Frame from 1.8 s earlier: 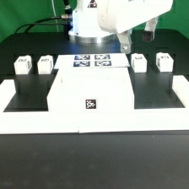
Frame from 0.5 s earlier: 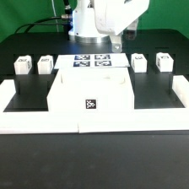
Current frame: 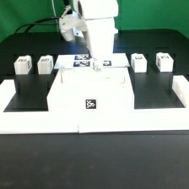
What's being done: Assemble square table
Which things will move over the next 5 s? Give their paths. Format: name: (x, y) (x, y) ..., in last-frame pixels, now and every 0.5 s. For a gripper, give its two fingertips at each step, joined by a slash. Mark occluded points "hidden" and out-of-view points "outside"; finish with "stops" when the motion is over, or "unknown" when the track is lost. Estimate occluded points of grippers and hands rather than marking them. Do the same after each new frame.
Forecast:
white square tabletop: (92, 88) (92, 88) (92, 88) (98, 89) (110, 92) (131, 95) (140, 96) (143, 96) stops
gripper: (101, 65)/(96, 54) (91, 82)/(88, 69) (89, 78)/(88, 73) (88, 76)/(88, 75) (91, 77)/(91, 75) (118, 84)/(117, 83) (131, 84)/(131, 83) (131, 87)/(130, 80) (132, 91)/(129, 77) (132, 91)/(130, 76) (140, 67)/(144, 55)

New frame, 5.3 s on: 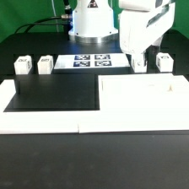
white table leg with tags: (164, 62) (164, 62) (164, 62) (164, 62) (164, 62) (164, 62) (165, 62) (165, 62) (165, 61) (159, 25) (165, 29)
gripper: (142, 65)/(154, 55) (151, 61)/(173, 54) (155, 59)/(181, 55) (157, 60)/(184, 56) (156, 59)/(181, 55) (155, 60)/(180, 59) (156, 63)/(179, 62) (162, 63)/(173, 63) (162, 63)/(173, 62) (156, 27)/(169, 27) (161, 26)/(175, 25)

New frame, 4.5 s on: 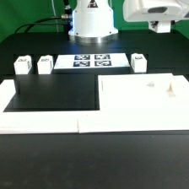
white table leg with tags: (159, 25) (165, 29) (172, 34) (175, 37) (176, 39) (177, 51) (180, 69) (181, 77) (181, 82) stops
gripper: (156, 27)/(169, 27) (161, 26)/(175, 25) (167, 24)/(182, 23) (167, 27)/(183, 25) (168, 27)/(184, 25) (168, 41)/(185, 39) (172, 56)/(187, 53) (171, 65)/(187, 62) (173, 71)/outside (172, 71)/(187, 68) (163, 72)/outside

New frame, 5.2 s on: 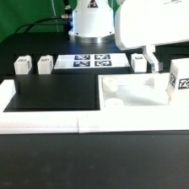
gripper: (162, 72)/outside (162, 70)/outside (158, 74)/outside (161, 79)/outside (171, 78)/(187, 76) (173, 76)/outside (173, 75)/(187, 81) (174, 74)/(185, 80) (165, 72)/outside (163, 77)/outside (170, 78)/outside

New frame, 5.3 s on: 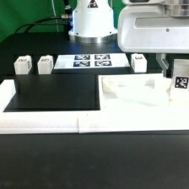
gripper: (173, 77)/outside (171, 76)/(186, 80) (175, 74)/(179, 79) (172, 72)/(183, 81) (167, 72)/outside (161, 75)/outside (172, 76)/(187, 78) (176, 75)/(187, 79) (182, 75)/(185, 81) (173, 75)/outside (165, 80)/outside

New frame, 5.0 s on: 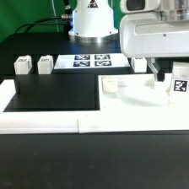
gripper: (165, 80)/outside (171, 81)/outside (173, 80)/(187, 83) (181, 79)/(185, 85) (173, 76)/outside (166, 77)/outside (162, 82)/outside (172, 81)/outside (173, 79)/(185, 84) (180, 79)/(183, 85) (171, 77)/outside

